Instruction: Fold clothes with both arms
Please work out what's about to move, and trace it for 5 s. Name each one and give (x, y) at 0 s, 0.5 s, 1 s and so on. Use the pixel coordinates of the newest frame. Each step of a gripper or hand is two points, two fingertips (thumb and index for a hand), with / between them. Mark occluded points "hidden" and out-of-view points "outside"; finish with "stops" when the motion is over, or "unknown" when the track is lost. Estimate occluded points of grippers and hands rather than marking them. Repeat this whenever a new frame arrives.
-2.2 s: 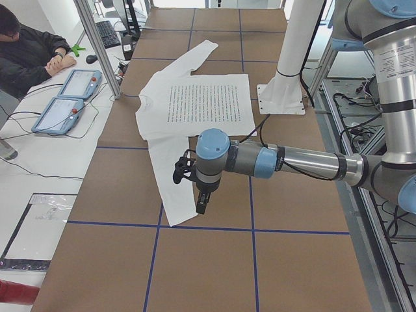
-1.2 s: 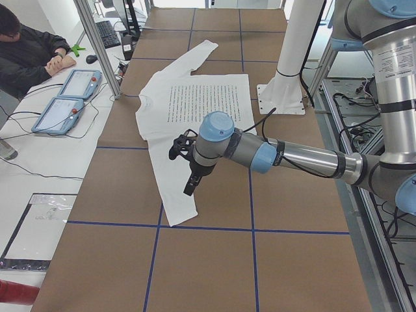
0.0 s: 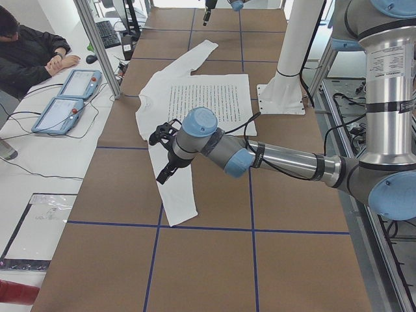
hand on the left: (72, 56)/(80, 58) (79, 59)/(88, 62) (87, 62)/(97, 66) (86, 63)/(95, 67) (79, 62)/(87, 67) (80, 62)/(88, 66) (77, 60)/(84, 63) (73, 59)/(79, 61) (70, 58)/(75, 58) stops
hand on the right: (53, 60)/(51, 67) (54, 60)/(53, 66) (55, 61)/(56, 66) (54, 61)/(54, 66) (51, 60)/(49, 67) (52, 60)/(50, 67) (57, 59)/(58, 64) (63, 57)/(65, 61) (68, 55)/(73, 59) stops
robot's right gripper: (204, 27)/(205, 22) (210, 42)/(212, 37) (213, 47)/(215, 42) (214, 47)/(215, 44) (214, 46)/(214, 46) (210, 42)/(210, 42) (192, 39)/(192, 39) (179, 36)/(179, 36) (165, 45)/(165, 45) (159, 63)/(159, 63) (168, 80)/(168, 80)

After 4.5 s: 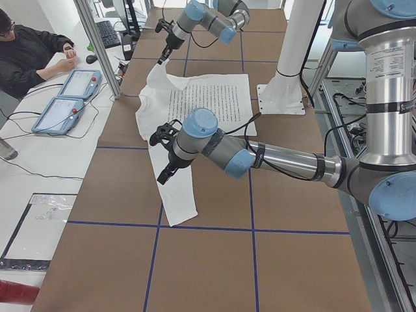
robot's right gripper: (159, 64)/(159, 64) (168, 81)/(168, 81) (169, 88)/(172, 80) (167, 88)/(171, 78) (167, 96)/(171, 88) (170, 103)/(174, 97) (171, 105)/(174, 100) (173, 103)/(173, 102) (170, 102)/(170, 102) (164, 102)/(167, 99) (160, 99)/(167, 92)

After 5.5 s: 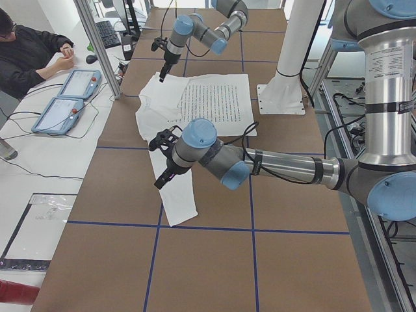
white long-sleeved printed shirt: (188, 121) (188, 121) (188, 121) (188, 121) (188, 121) (188, 120) (188, 118) (189, 116) (190, 113) (193, 109) (194, 106)
robot's left gripper: (160, 185)/(176, 170) (164, 195)/(178, 178) (172, 208)/(185, 192) (180, 215)/(192, 200) (185, 219)/(198, 205) (189, 215)/(194, 210) (191, 208)/(191, 208) (178, 179)/(178, 179) (159, 135)/(159, 135) (158, 89)/(158, 89) (171, 62)/(171, 62)
robot's right gripper: (161, 81)/(167, 72) (168, 46)/(169, 38) (179, 16)/(176, 9) (187, 7)/(183, 1) stops

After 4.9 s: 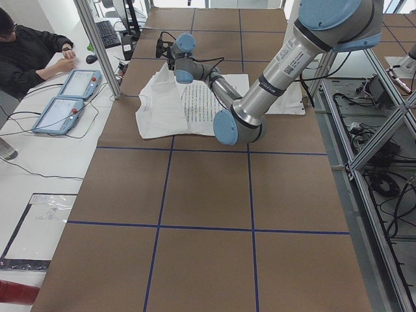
robot's left gripper: (168, 63)/(169, 63) (187, 65)/(187, 65) (196, 73)/(196, 69) (194, 86)/(197, 73) (187, 94)/(190, 82) (191, 100)/(196, 87) (202, 102)/(206, 89) (219, 117)/(221, 103) (239, 129)/(239, 116) (246, 136)/(246, 124) (252, 136)/(252, 129)
robot's right gripper: (189, 7)/(186, 1) (189, 7)/(186, 1) (189, 7)/(186, 1) (188, 8)/(186, 2) (187, 12)/(185, 6) (193, 22)/(193, 16) (209, 35)/(209, 29) (227, 51)/(227, 45) (236, 59)/(237, 52) stops

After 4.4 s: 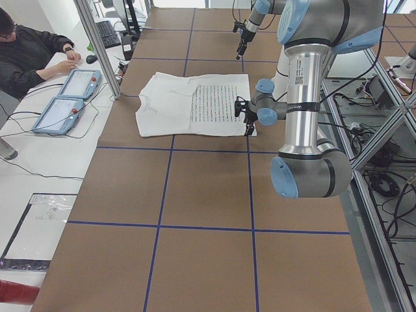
robot's left gripper: (245, 135)/(245, 123) (252, 136)/(251, 129) (253, 136)/(253, 130) (254, 136)/(254, 130) (254, 137)/(254, 131) (254, 135)/(254, 132) (255, 131)/(255, 131) (255, 121)/(255, 121) (255, 119)/(255, 119) stops
robot's right gripper: (237, 60)/(237, 53) (237, 60)/(238, 54) (237, 61)/(238, 54) (237, 62)/(238, 55) (237, 62)/(238, 55) (237, 62)/(238, 55) (237, 63)/(237, 56) (237, 69)/(238, 63) (241, 73)/(241, 68) (243, 75)/(242, 71) (244, 76)/(244, 72)

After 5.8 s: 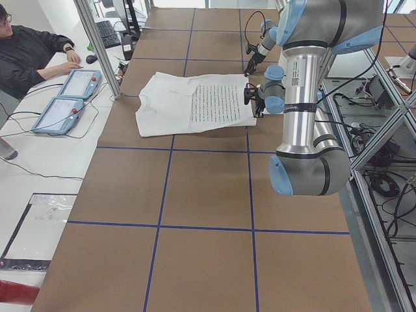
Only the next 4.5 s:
white long-sleeved printed shirt: (194, 105) (193, 104) (197, 103) (200, 101) (204, 100) (194, 103) (189, 105) (185, 105) stops
hand on the left: (75, 63)/(83, 67) (72, 61)/(78, 65) (72, 61)/(78, 65) (72, 62)/(78, 65) (72, 62)/(78, 65) (75, 63)/(83, 67) (74, 62)/(82, 67) (73, 62)/(79, 65) (70, 60)/(76, 62) (66, 55)/(72, 56)
robot's left gripper: (255, 117)/(255, 117) (255, 116)/(255, 116) (255, 114)/(255, 114) (263, 99)/(263, 99) (255, 80)/(255, 80) (218, 82)/(218, 82) (185, 91)/(185, 90) (162, 112)/(162, 112) (162, 127)/(162, 127) (170, 131)/(170, 130)
robot's right gripper: (245, 77)/(245, 74) (245, 77)/(245, 75) (244, 74)/(244, 74) (245, 53)/(245, 53) (237, 38)/(237, 38) (214, 38)/(214, 37) (190, 45)/(190, 44) (173, 57)/(173, 57) (169, 65)/(169, 65) (171, 68)/(171, 67)

